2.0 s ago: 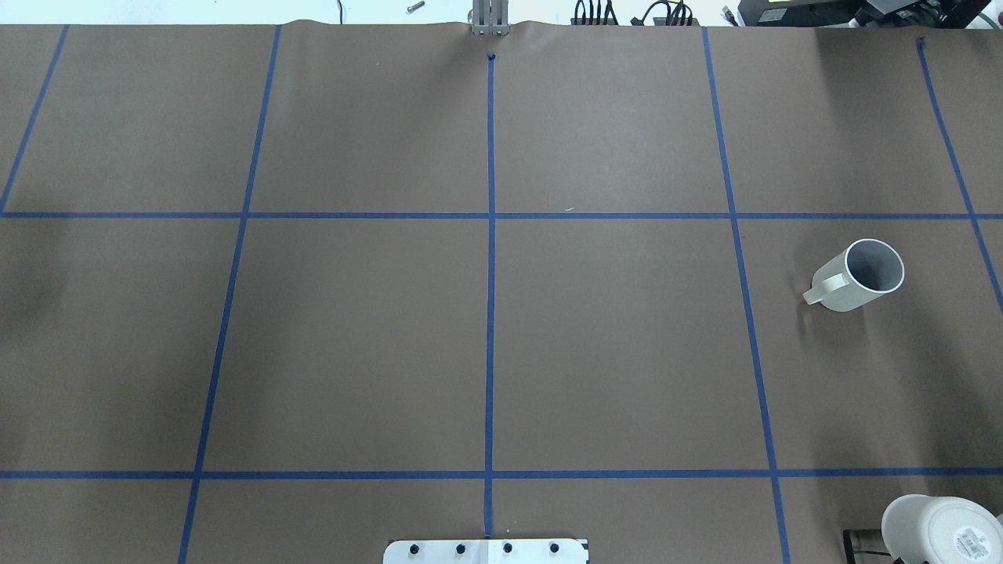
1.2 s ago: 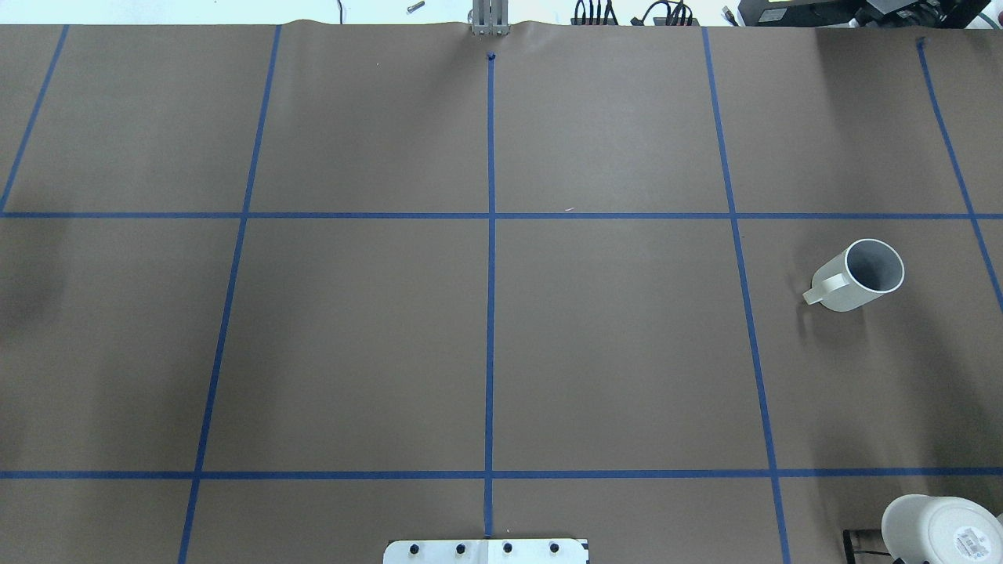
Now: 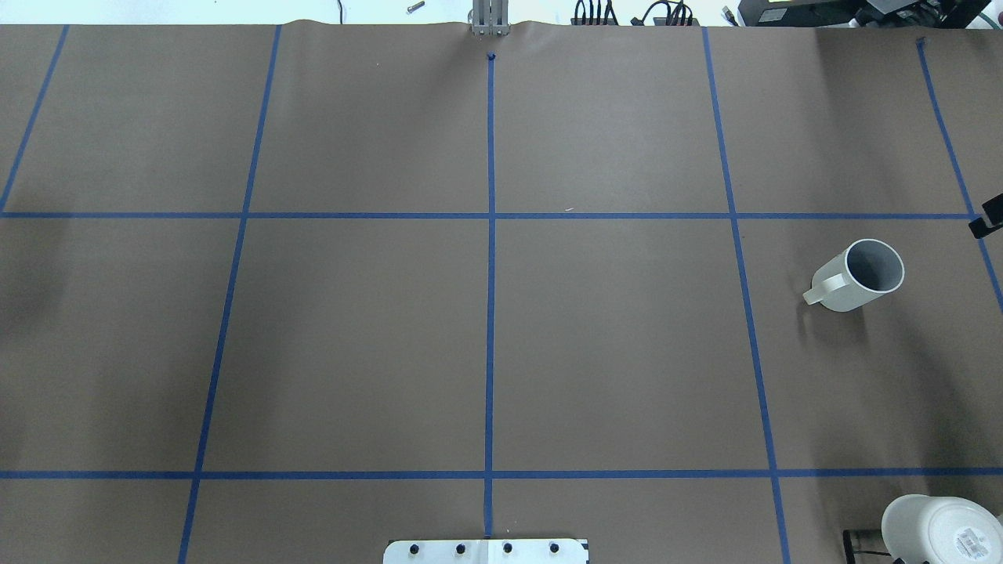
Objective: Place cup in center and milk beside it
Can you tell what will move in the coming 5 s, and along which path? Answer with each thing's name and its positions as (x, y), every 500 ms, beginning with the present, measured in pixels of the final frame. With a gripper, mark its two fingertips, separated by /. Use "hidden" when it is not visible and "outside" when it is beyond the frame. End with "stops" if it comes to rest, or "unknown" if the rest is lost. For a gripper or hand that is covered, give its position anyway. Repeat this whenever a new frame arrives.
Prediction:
white mug: (857, 276) (857, 276) (857, 276) (857, 276) (848, 268) (715, 242) (554, 220) (480, 215) (481, 206) (484, 199) (488, 197)
robot's right gripper: (975, 231)/outside (908, 241)/(966, 234) (882, 250)/(938, 246) (875, 264)/(916, 261) (882, 259)/(884, 259) (765, 228)/(767, 227) (586, 207)/(588, 206) (511, 200)/(513, 199) (509, 188)/(511, 187) (511, 180)/(513, 179) (499, 170)/(526, 160)

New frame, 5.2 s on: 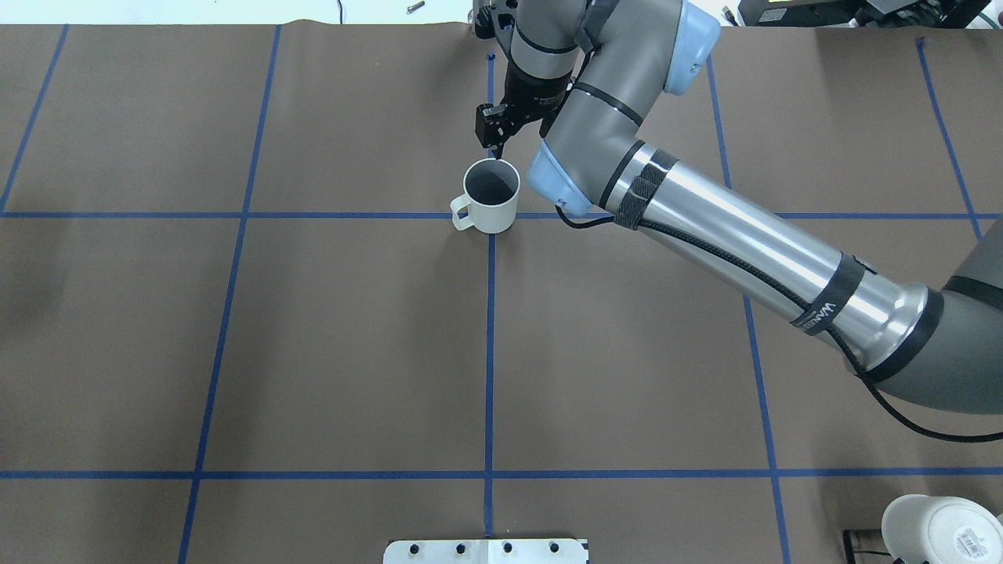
blue and white milk carton: hidden hidden hidden hidden hidden hidden hidden hidden hidden (108, 142) (256, 121)
robot's left gripper: outside outside outside outside outside outside outside outside outside (47, 94)/(85, 91) (272, 74)/(309, 74)
robot's right gripper: (501, 157)/(543, 143) (545, 161)/(596, 145) (556, 168)/(607, 152) (562, 172)/(612, 155) (566, 175)/(617, 158) (571, 178)/(621, 161) (574, 181)/(624, 165) (574, 182)/(623, 165) (631, 178)/(681, 162) (750, 185)/(805, 172) (805, 194)/(862, 182)

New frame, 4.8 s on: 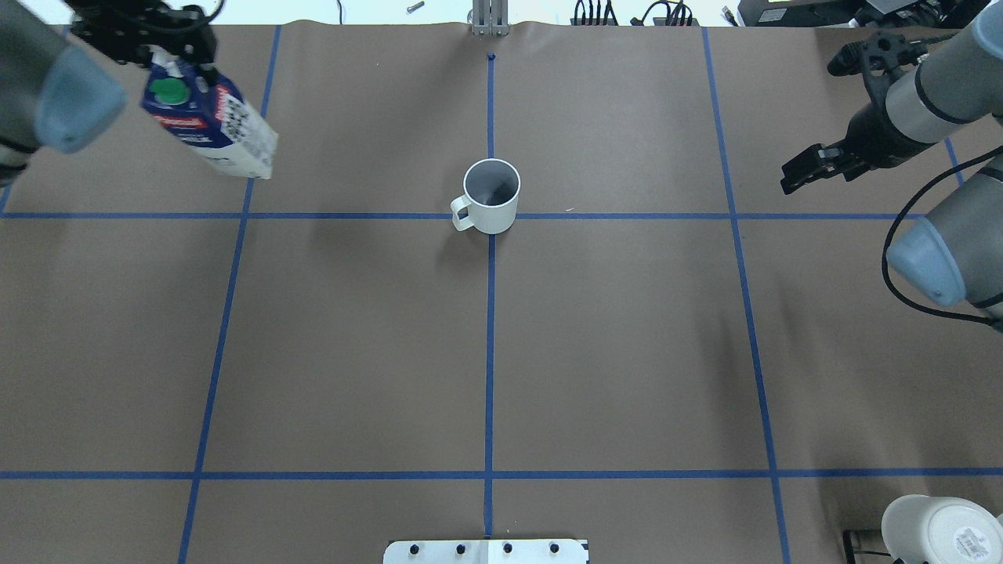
blue and white milk carton: (210, 119) (304, 124) (398, 129) (434, 135) stops
robot's left gripper: (173, 81)/(212, 80) (345, 78)/(380, 77) (399, 96)/(433, 95) (413, 105)/(449, 103) (398, 90)/(460, 85) (270, 95)/(337, 94) (32, 115)/(101, 135) outside outside outside outside
robot's right gripper: (784, 188)/(840, 175) (818, 200)/(876, 189) (834, 209)/(893, 198) (835, 210)/(893, 200) (835, 210)/(894, 200) (873, 179)/(936, 174) (939, 145)/(1001, 146) (992, 137)/outside outside outside outside

